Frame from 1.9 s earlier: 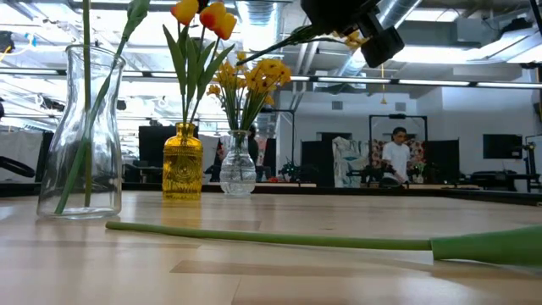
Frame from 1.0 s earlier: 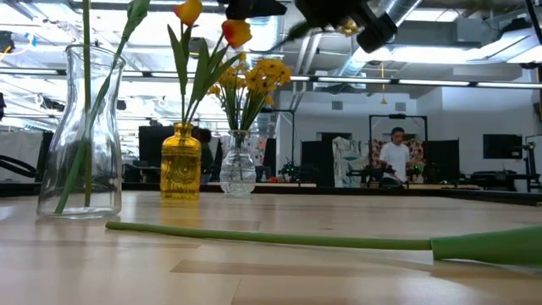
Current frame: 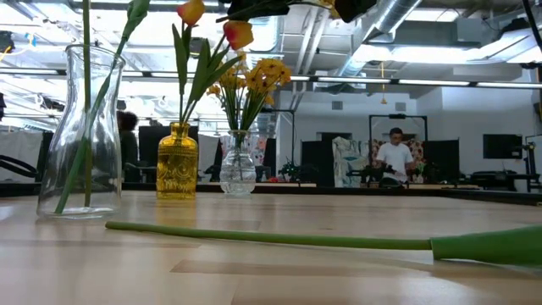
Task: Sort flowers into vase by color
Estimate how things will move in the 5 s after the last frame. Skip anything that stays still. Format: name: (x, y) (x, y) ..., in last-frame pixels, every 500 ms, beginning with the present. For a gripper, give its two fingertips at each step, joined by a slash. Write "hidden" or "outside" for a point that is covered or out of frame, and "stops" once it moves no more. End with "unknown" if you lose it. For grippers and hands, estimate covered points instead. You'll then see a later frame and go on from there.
yellow flower sprig: (288, 8) (284, 17) (278, 17) (281, 13) (290, 6) (275, 2) hidden hidden hidden hidden hidden
robot's left gripper: (286, 12)/outside (286, 8)/(286, 4) (286, 7)/(286, 5) (287, 6)/(287, 5) outside outside outside outside outside (208, 25)/(208, 25) (224, 43)/(224, 43)
robot's right gripper: outside outside outside (300, 3)/outside outside outside outside (363, 27)/(371, 16) (368, 70)/(378, 60) (370, 93)/(380, 84) (354, 105)/(361, 99)

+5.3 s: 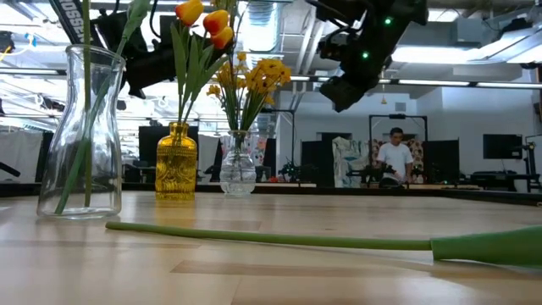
yellow flower sprig: (235, 24) (238, 33) (240, 40) (242, 48) (246, 56) (248, 58) (248, 60) (252, 60) (256, 59) (261, 58) (261, 58)
robot's left gripper: (232, 41)/(232, 41) (236, 52)/(236, 52) (238, 54)/(238, 54) (240, 59)/(240, 59) (244, 69)/(244, 69) (245, 76)/(245, 76) (245, 77)/(246, 77) (245, 79)/(246, 76) (245, 79)/(246, 76) (243, 74)/(244, 71) (243, 74)/(244, 72)
robot's right gripper: (337, 110)/(343, 104) (317, 109)/(323, 105) (308, 108)/(313, 104) stops

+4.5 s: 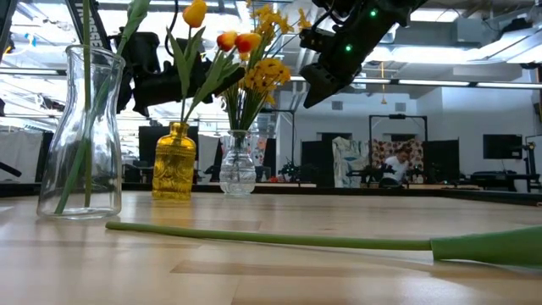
amber glass vase: (174, 163) (174, 163) (175, 163) (176, 163) (178, 163) (180, 163) (185, 163) (189, 163) stops
bunch of orange tulips: (201, 82) (202, 83) (202, 83) (202, 81) (202, 80) (206, 82) (210, 81) stops
robot's left gripper: (243, 74)/(244, 71) (243, 74)/(244, 72) (243, 72)/(243, 72) (241, 69)/(241, 69) (244, 70)/(245, 67) (245, 72)/(246, 69) (245, 71)/(246, 69) (255, 65)/(256, 62) (256, 72)/(257, 69) (256, 72)/(257, 72) (255, 74)/(255, 74)

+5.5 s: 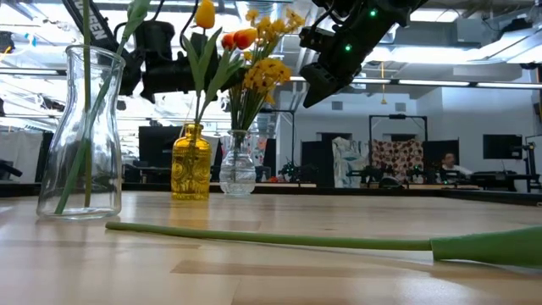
yellow flower sprig: (259, 62) (255, 70) (248, 81) (245, 91) (246, 96) (246, 96) (245, 96) stops
robot's left gripper: (252, 73)/(252, 73) (249, 82)/(249, 82) (241, 89)/(241, 89) (238, 106)/(238, 106) (238, 111)/(238, 111) (238, 112)/(238, 111) (238, 116)/(239, 112) (235, 118)/(236, 114) (231, 117)/(231, 112) (231, 116)/(230, 110) (225, 117)/(224, 111)

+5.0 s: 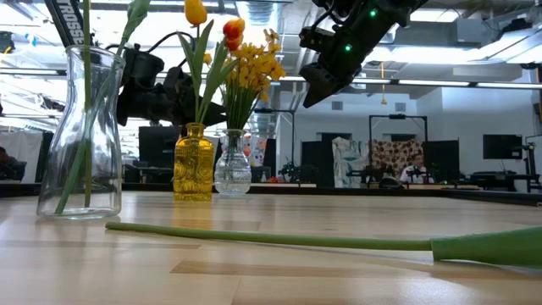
robot's left gripper: (225, 117)/(224, 111) (217, 115)/(215, 108) (206, 109)/(206, 107) (177, 92)/(177, 92) (148, 50)/(148, 50) (124, 22)/(124, 22) (122, 24)/(114, 14) (126, 45)/(111, 26) (126, 48)/(111, 29) stops
robot's right gripper: (305, 106)/(311, 102) (305, 105)/(310, 101) (312, 104)/(316, 100) (341, 78)/(344, 77) (356, 70)/(356, 80) (413, 88)/(407, 111) (534, 102)/(507, 136) outside (470, 105)/(462, 135) (444, 106)/(438, 132) (475, 228)/(461, 240)

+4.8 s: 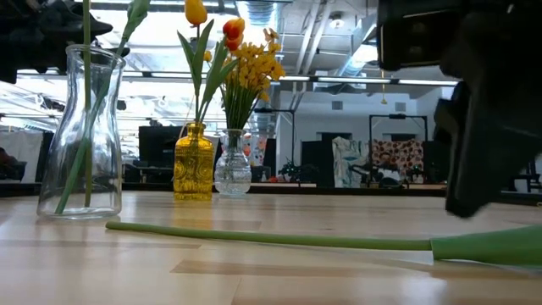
red tulip: (406, 243) (406, 243) (405, 244) (399, 229) (391, 187) (318, 78) (294, 88) (260, 88) (228, 72) (220, 69) (218, 69)
robot's left gripper: (126, 49)/(112, 29) (127, 50)/(112, 31) (129, 53)/(115, 34) (129, 53)/(116, 34) (129, 52)/(116, 32) (136, 53)/(124, 36) (139, 57)/(129, 40) (140, 57)/(131, 41) (140, 56)/(130, 40) (147, 69)/(138, 55) (158, 58)/(147, 41)
robot's right gripper: (469, 208)/(458, 220) (489, 231)/(471, 242) (515, 301)/(492, 297) (512, 297)/(509, 297) (461, 181)/(457, 182) (338, 84)/(337, 83) (314, 93)/(314, 92) (280, 91)/(279, 90) (251, 80)/(251, 79) (240, 74)/(240, 73) (242, 76)/(242, 75)

